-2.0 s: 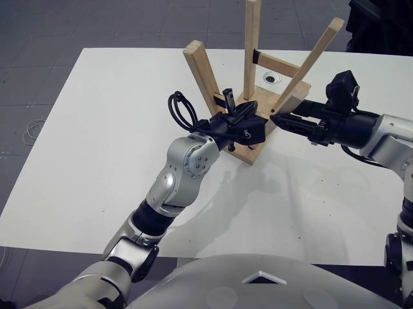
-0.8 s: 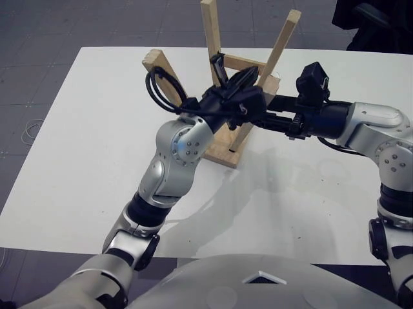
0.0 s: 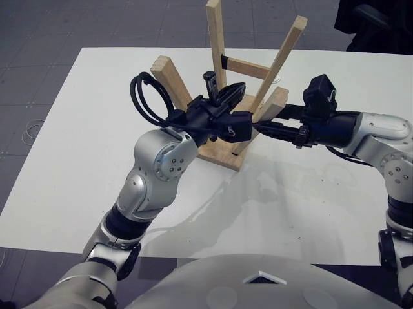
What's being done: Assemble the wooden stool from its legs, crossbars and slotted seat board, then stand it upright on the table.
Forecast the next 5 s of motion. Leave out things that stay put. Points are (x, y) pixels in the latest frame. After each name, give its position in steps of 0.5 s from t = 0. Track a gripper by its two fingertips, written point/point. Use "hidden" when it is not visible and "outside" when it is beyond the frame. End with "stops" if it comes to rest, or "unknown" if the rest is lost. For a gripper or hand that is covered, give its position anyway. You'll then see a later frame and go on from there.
wooden stool: (228, 93) (229, 95) (236, 90) (247, 81) (252, 82) (258, 82) (263, 82) (266, 81) (265, 75) (257, 76) (257, 77)
left gripper: (246, 85)/(244, 82) (240, 117)/(239, 115) outside (130, 57)/(127, 54) (162, 65)/(159, 63) (195, 74)/(191, 72) (202, 84)/(199, 82) (173, 95)/(170, 93) (226, 77)/(221, 75) (221, 88)/(217, 85) (221, 90)/(217, 87)
right gripper: (252, 125)/(259, 110) (251, 125)/(259, 111) (259, 122)/(268, 105) (275, 108)/(285, 86) (288, 105)/(295, 90) (301, 102)/(306, 95) (316, 100)/(320, 97) (334, 98)/(338, 97) (312, 80)/(316, 77) (305, 72)/(310, 70) (304, 74)/(308, 71)

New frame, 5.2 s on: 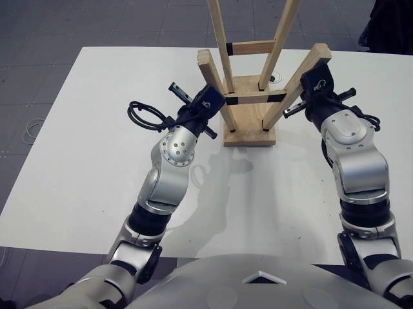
wooden stool: (256, 77) (261, 80) (261, 80) (261, 80) (260, 80) (257, 79) (258, 86) (247, 95) (243, 98) (243, 98) (246, 97)
left gripper: (221, 91)/(217, 88) (187, 99)/(183, 97) (212, 128)/(209, 126) (219, 132)/(215, 129) (214, 139)/(207, 133) (217, 136)/(210, 130) (211, 134)/(203, 127) (195, 136)/(188, 129) (186, 134)/(179, 128) (181, 128)/(177, 125) (183, 128)/(179, 124)
right gripper: (303, 75)/(308, 72) (307, 109)/(312, 106) (273, 142)/(276, 139) (262, 140)/(267, 136) (274, 139)/(285, 131) (266, 118)/(276, 113) (278, 121)/(286, 114) (274, 125)/(282, 118) (274, 135)/(280, 128) (279, 148)/(283, 143) (284, 152)/(285, 147)

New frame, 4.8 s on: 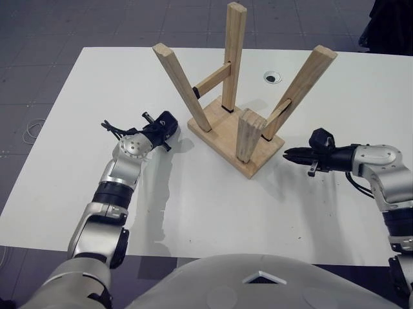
wooden stool: (244, 97) (250, 97) (255, 98) (261, 98) (254, 97) (253, 97) (253, 97) (253, 97) (253, 97) (251, 102) (248, 106)
left gripper: (178, 125)/(176, 122) (189, 132)/(185, 127) (200, 139)/(195, 131) (202, 145)/(195, 136) (182, 140)/(175, 133) (203, 143)/(192, 126) (206, 138)/(195, 115) (203, 131)/(192, 104) (206, 127)/(195, 98) (206, 128)/(199, 99) (205, 128)/(203, 100)
right gripper: (283, 156)/(284, 151) (287, 145)/(288, 140) (291, 135)/(291, 129) (291, 130)/(292, 124) (296, 126)/(298, 121) (299, 134)/(302, 125) (302, 127)/(305, 115) (306, 116)/(309, 101) (301, 111)/(302, 96) (295, 118)/(293, 102) (292, 128)/(290, 112)

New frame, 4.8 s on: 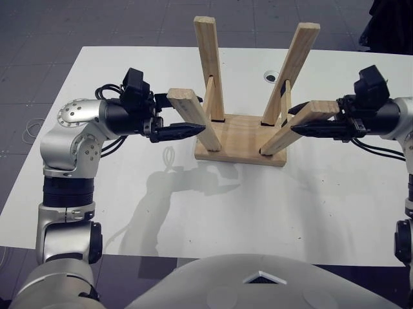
wooden stool: (248, 106) (248, 106) (250, 114) (255, 128) (263, 163) (259, 165) (259, 171) (255, 175) (252, 167) (255, 182) (252, 174)
left gripper: (206, 127)/(203, 100) (204, 129)/(202, 101) (204, 136)/(200, 115) (205, 150)/(199, 134) (204, 176)/(197, 161) (196, 161)/(191, 147) (195, 155)/(189, 142) (193, 142)/(188, 132) (193, 123)/(189, 117) (193, 139)/(190, 131) (193, 125)/(191, 120)
right gripper: (290, 128)/(288, 111) (294, 129)/(292, 113) (295, 135)/(293, 120) (300, 148)/(297, 132) (321, 177)/(313, 161) (321, 167)/(313, 153) (324, 164)/(314, 151) (318, 147)/(309, 139) (309, 127)/(301, 122) (317, 145)/(308, 139) (302, 126)/(295, 124)

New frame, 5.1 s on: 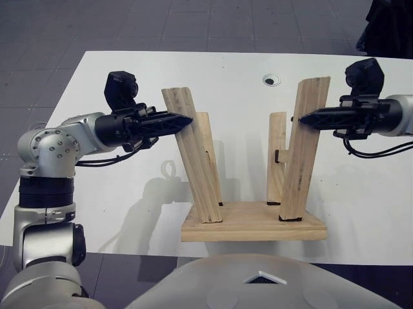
wooden stool: (251, 171) (262, 171) (263, 162) (264, 161) (267, 158) (267, 157) (267, 157) (267, 157) (267, 156) (268, 154) (260, 151)
left gripper: (194, 120)/(191, 117) (208, 132)/(210, 125) (190, 124)/(190, 118) (189, 127)/(189, 121) (189, 128)/(188, 122) (180, 144)/(178, 135) (184, 169)/(182, 154) (192, 194)/(191, 174) (198, 209)/(197, 185) (202, 216)/(202, 191) (205, 206)/(203, 183)
right gripper: (298, 120)/(291, 119) (281, 115)/(278, 115) (290, 113)/(288, 114) (297, 112)/(291, 117) (307, 102)/(304, 113) (330, 105)/(324, 115) (332, 150)/(326, 144) (328, 203)/(323, 179) (322, 220)/(317, 192) (315, 213)/(310, 189) (306, 208)/(304, 188)

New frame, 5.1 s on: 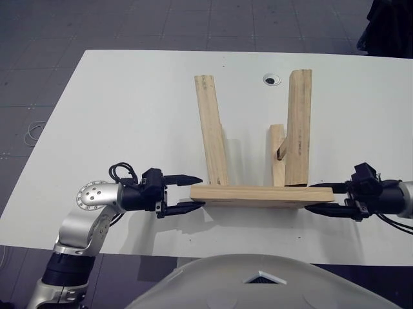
wooden stool: (258, 151) (249, 146) (248, 142) (249, 137) (251, 140) (253, 144) (255, 147) (257, 150) (258, 138) (255, 108) (246, 95)
left gripper: (206, 203)/(203, 181) (199, 194)/(197, 179) (196, 189)/(196, 174) (196, 184)/(195, 170) (194, 185)/(193, 170) (189, 181)/(188, 167) (181, 179)/(182, 164) (174, 177)/(175, 161) (166, 155)/(167, 142) (156, 111)/(157, 104) (157, 72)/(158, 75)
right gripper: (304, 207)/(303, 188) (294, 202)/(295, 183) (291, 194)/(293, 177) (292, 187)/(294, 173) (300, 184)/(300, 170) (310, 178)/(309, 164) (321, 177)/(318, 163) (331, 176)/(327, 162) (342, 156)/(337, 144) (347, 111)/(341, 106) (325, 97)/(323, 96)

